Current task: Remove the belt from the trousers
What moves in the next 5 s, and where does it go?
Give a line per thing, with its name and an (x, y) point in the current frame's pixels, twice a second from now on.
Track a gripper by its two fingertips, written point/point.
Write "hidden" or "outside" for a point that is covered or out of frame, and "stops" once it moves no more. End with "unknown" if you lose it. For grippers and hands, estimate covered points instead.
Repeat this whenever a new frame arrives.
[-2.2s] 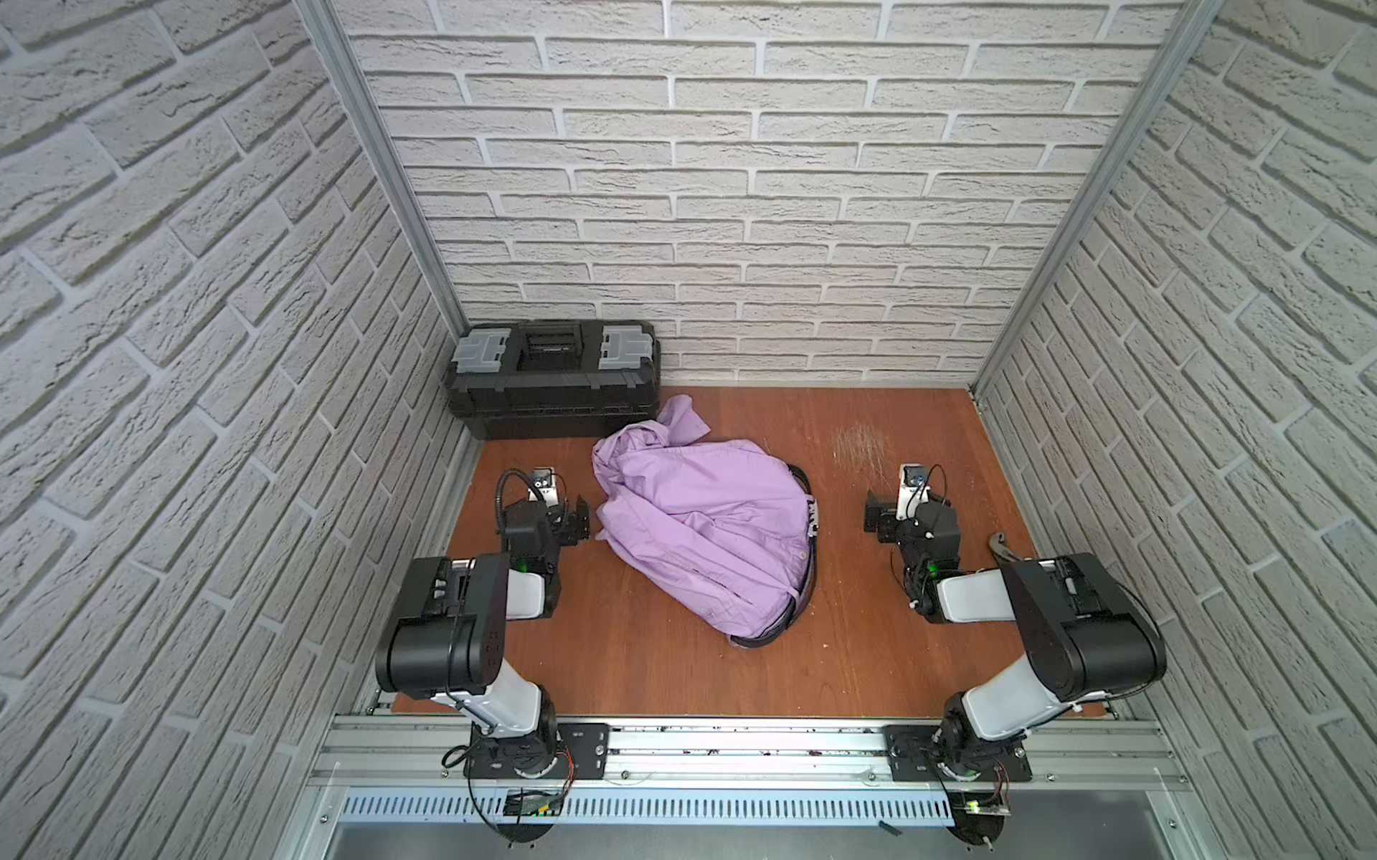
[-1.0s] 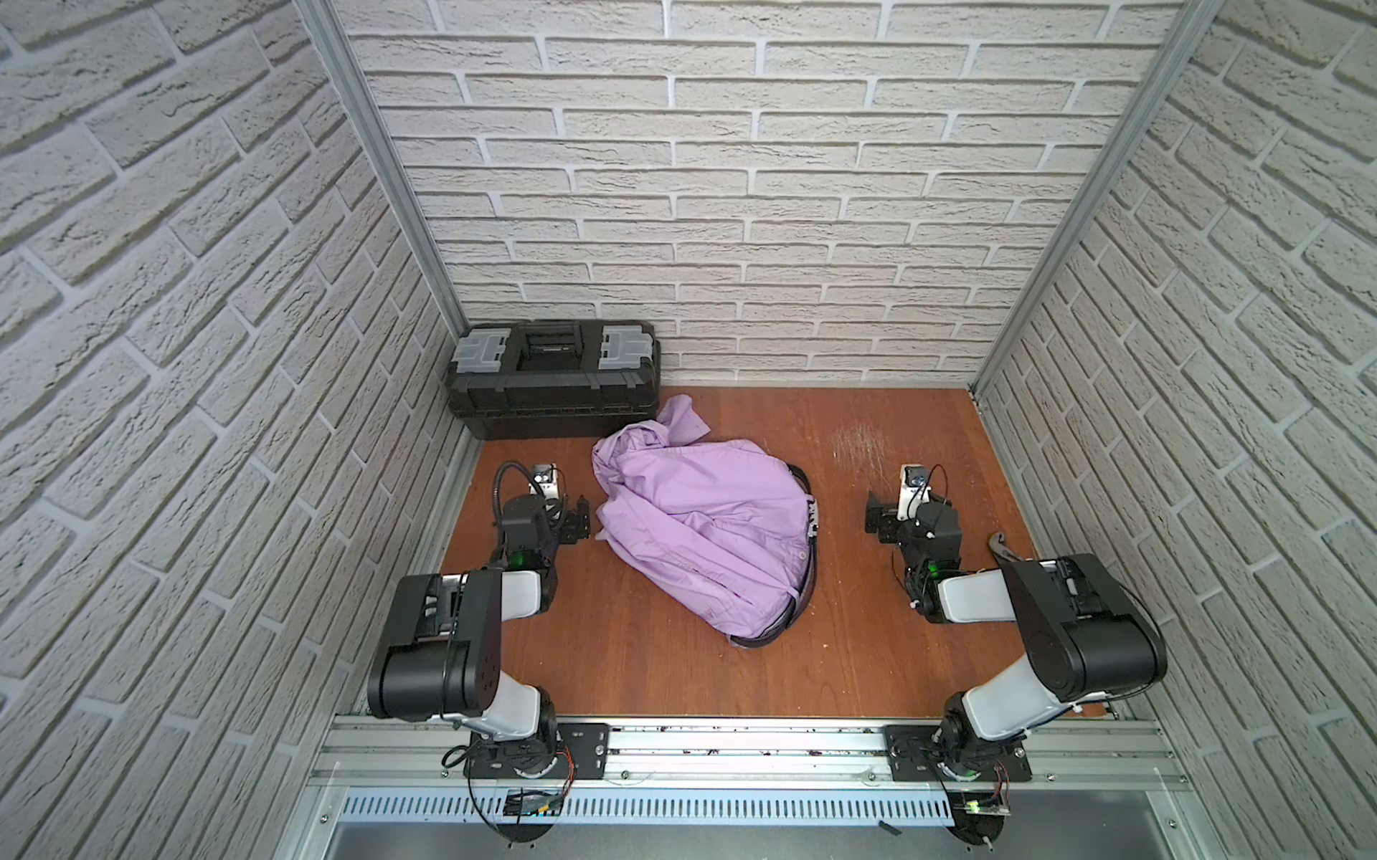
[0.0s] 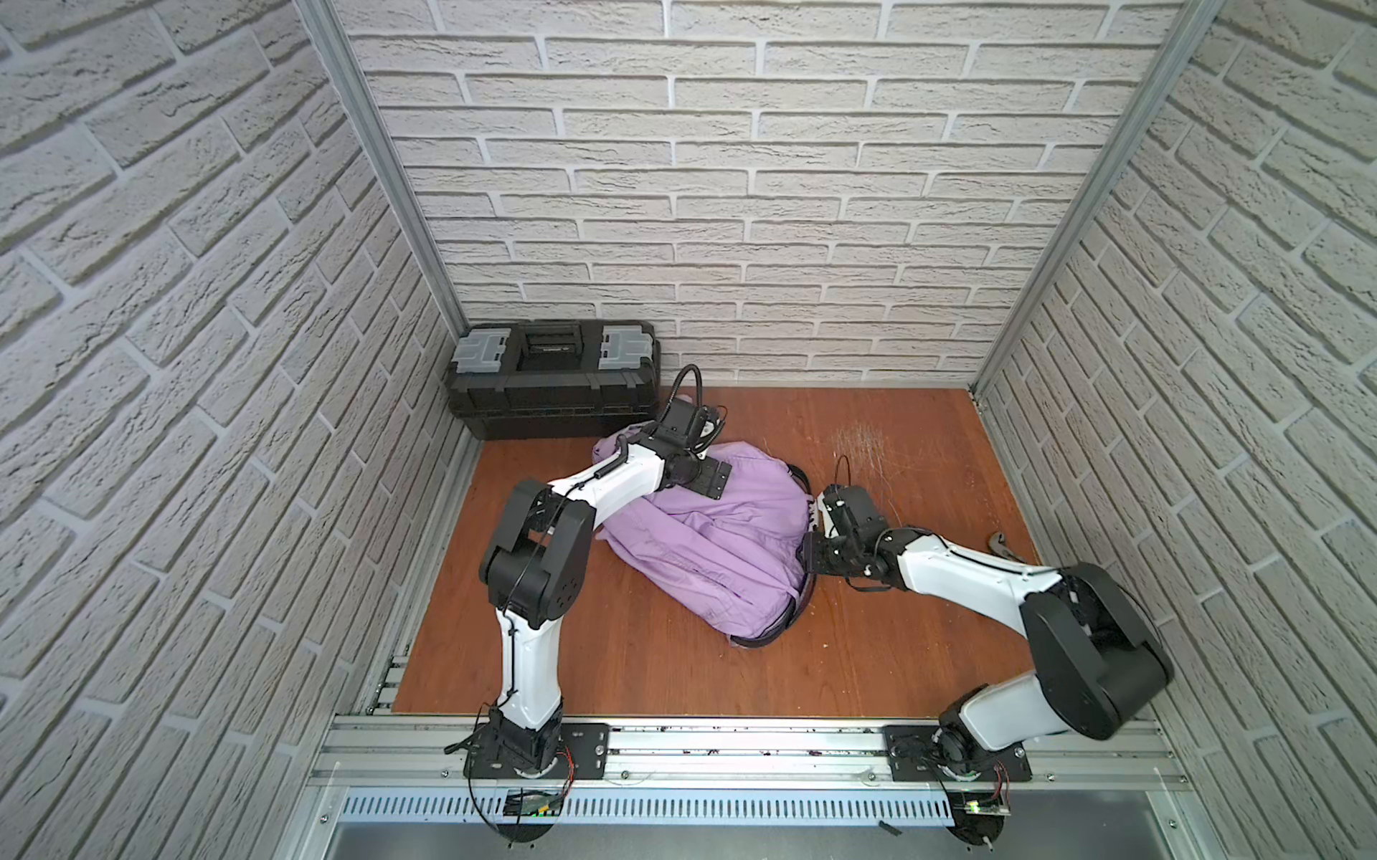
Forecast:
purple trousers: (706, 516) (725, 522) (731, 449) (714, 520) (723, 533) (733, 471) (742, 375) (744, 433) (744, 549) (736, 572) (739, 572)
black belt: (800, 563) (818, 529) (770, 361) (766, 505) (783, 518) (775, 379) (756, 239) (766, 335) (786, 513) (772, 531) (773, 520)
robot's left gripper: (682, 468)/(725, 479) (649, 510)/(694, 512) (708, 545)/(753, 556) (597, 469)/(649, 464) (654, 467)/(696, 488) (735, 417)/(737, 418) (703, 173)/(707, 175) (651, 464)/(654, 465) (659, 570)/(692, 580) (627, 490)/(672, 508) (701, 465)/(736, 497)
robot's right gripper: (796, 554)/(817, 557) (831, 512)/(834, 512) (788, 346)/(791, 344) (775, 519)/(777, 517) (784, 514)/(786, 512) (816, 408)/(820, 405) (860, 163)/(866, 161) (747, 423)/(750, 420) (775, 519)/(777, 516) (780, 513)/(782, 510) (779, 483)/(781, 480)

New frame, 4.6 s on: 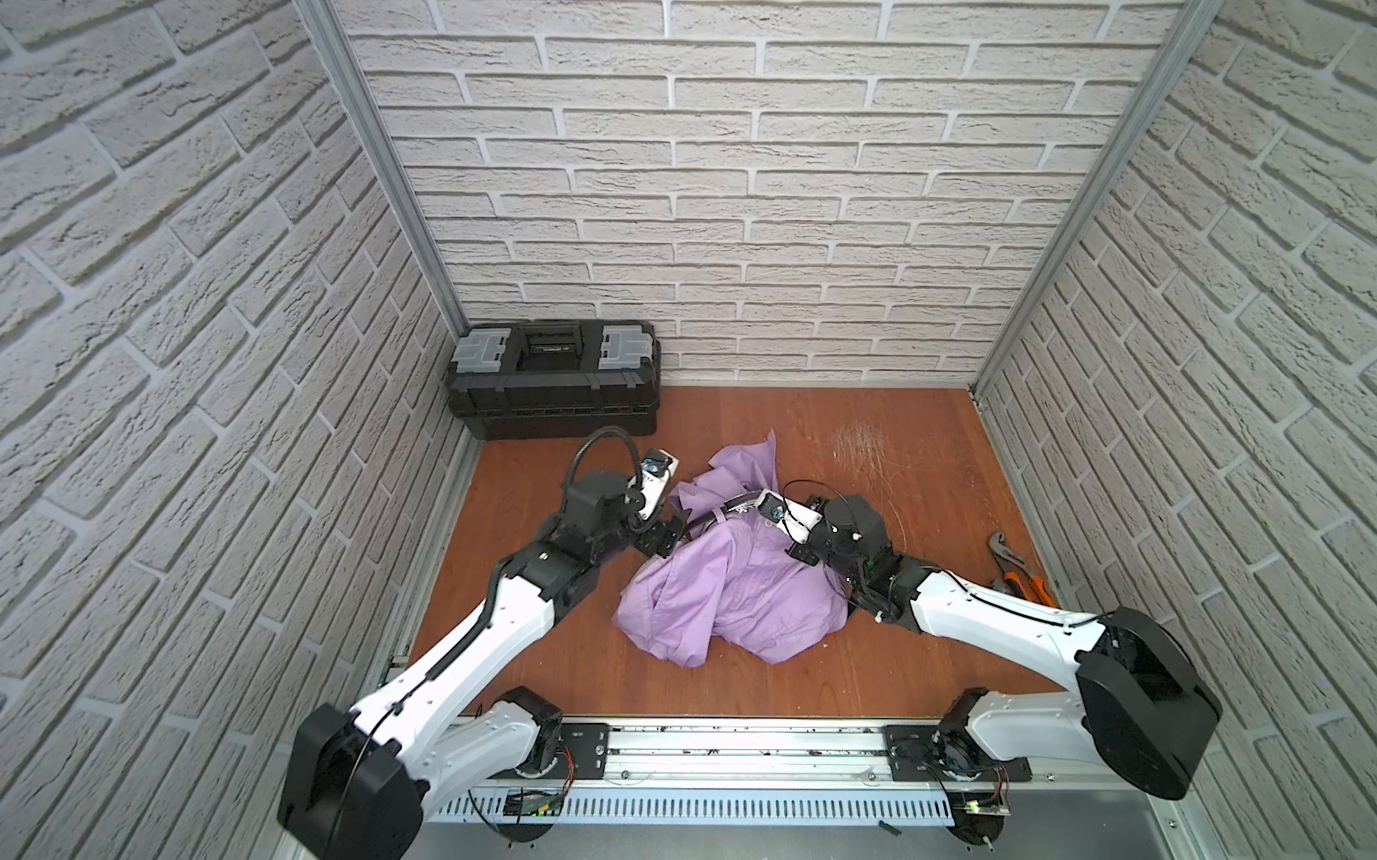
robot's left gripper: (651, 487)/(693, 511) (702, 464)/(738, 496) (720, 475)/(754, 506) (681, 500)/(702, 510) (659, 480)/(700, 504) (712, 471)/(735, 494) (711, 478)/(712, 479) (704, 483)/(705, 484) stops
robot's right gripper: (779, 505)/(780, 502) (782, 484)/(784, 482) (788, 485)/(791, 482) (801, 477)/(804, 475) (789, 478)/(792, 476) (781, 483)/(784, 480) (762, 479)/(788, 449) (745, 490)/(757, 459) (719, 493)/(724, 471) (718, 485)/(722, 467) (719, 482)/(721, 474)

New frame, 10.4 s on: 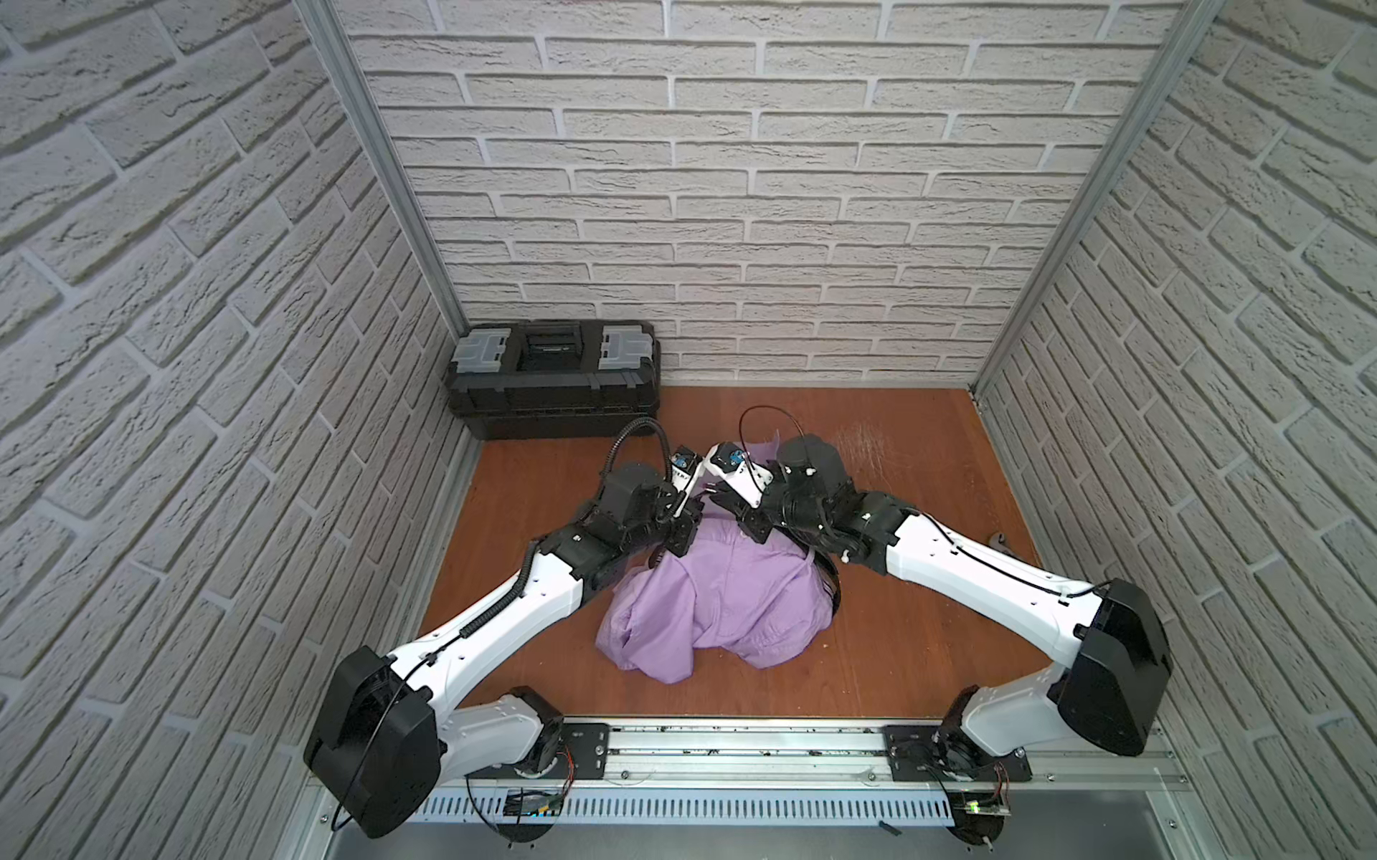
robot's right gripper: (712, 498)/(716, 490) (709, 501)/(715, 491) (711, 500)/(715, 493) (707, 503)/(710, 497) (704, 506)/(709, 497) (706, 505)/(709, 498) (706, 512)/(713, 498) (703, 513)/(714, 494) (713, 509)/(716, 503) (736, 519)/(737, 512) (736, 515)/(739, 504)

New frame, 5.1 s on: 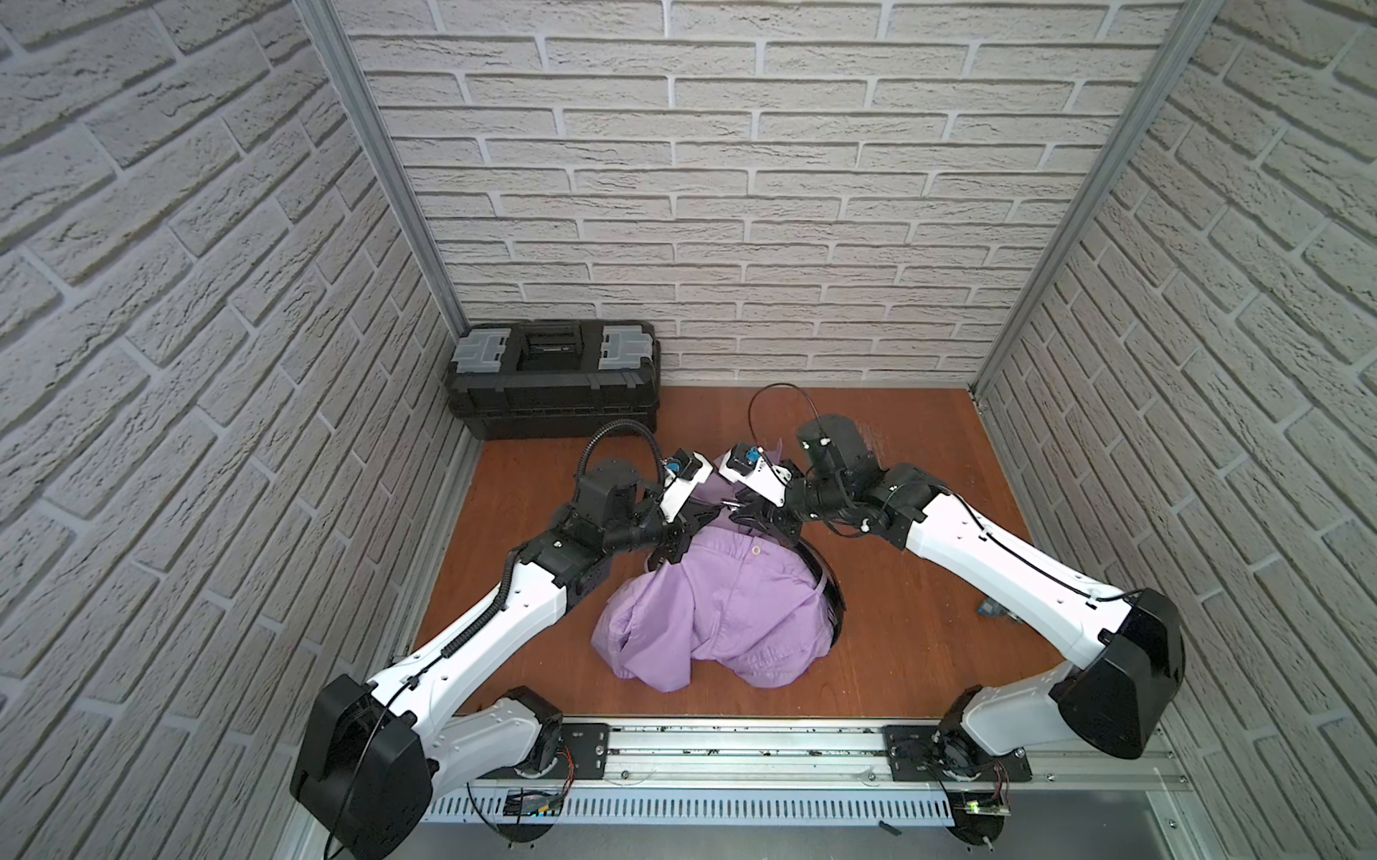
robot's right gripper: (731, 519)/(737, 502) (739, 492)/(746, 479) (715, 509)/(719, 494) (715, 514)/(718, 500) (716, 507)/(721, 490) (714, 513)/(717, 497) (713, 509)/(716, 493) (712, 517)/(714, 503) stops

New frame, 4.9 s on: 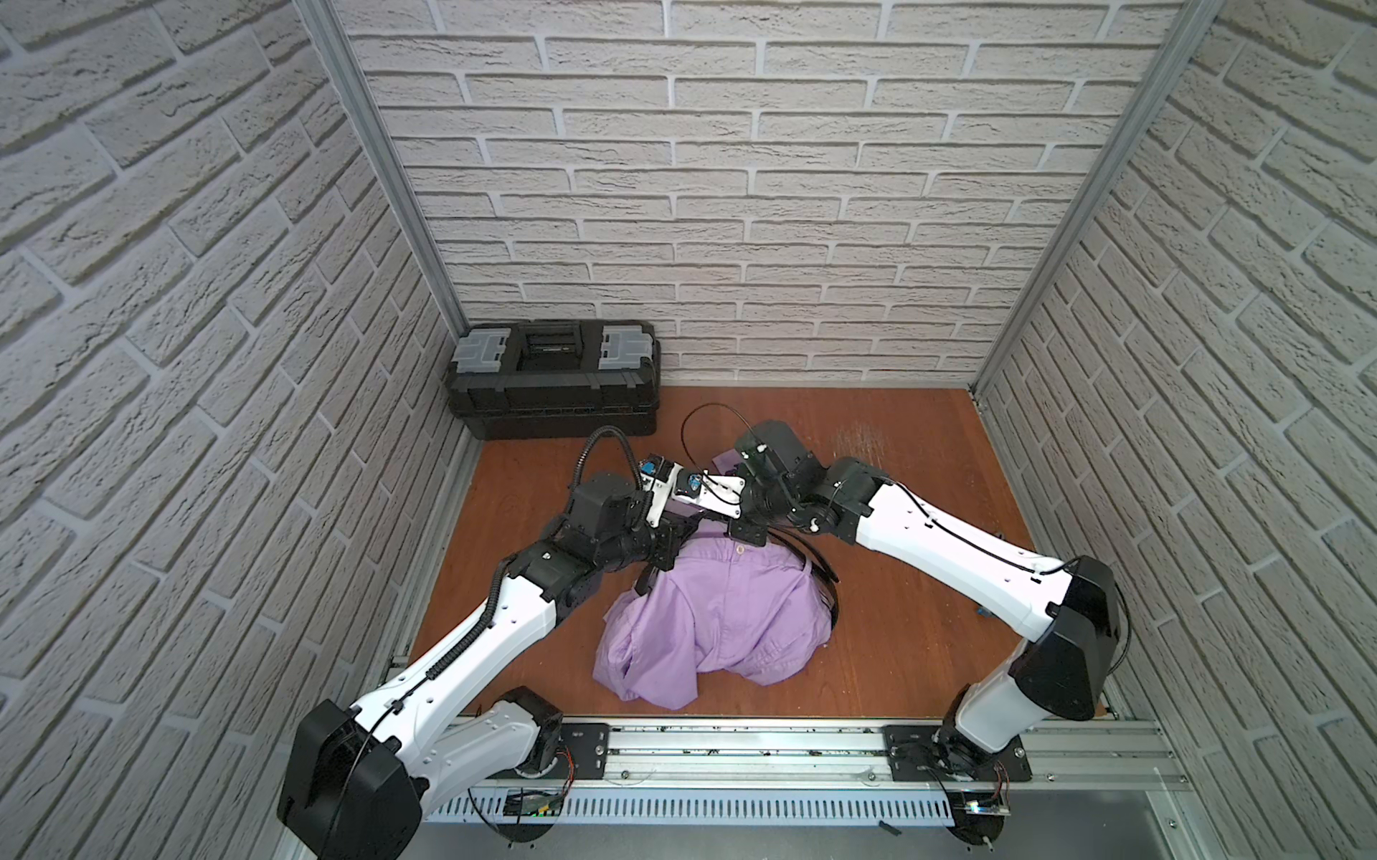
robot's left gripper: (695, 524)/(696, 525) (689, 528)/(690, 529) (685, 524)/(687, 524) (688, 527)/(690, 527) (687, 528)/(689, 528) (687, 527)/(688, 527) (686, 527)/(688, 527) (687, 526)/(688, 526) (685, 525)/(687, 526) (668, 528)/(669, 529) (665, 528)/(666, 529)
robot's right gripper: (709, 514)/(710, 508) (707, 515)/(708, 510) (712, 532)/(715, 516) (702, 498)/(709, 468) (700, 518)/(701, 491) (701, 519)/(702, 500) (700, 519)/(701, 505) (703, 515)/(704, 504) (705, 515)/(706, 506) (692, 517)/(694, 510) (689, 520)/(693, 510)

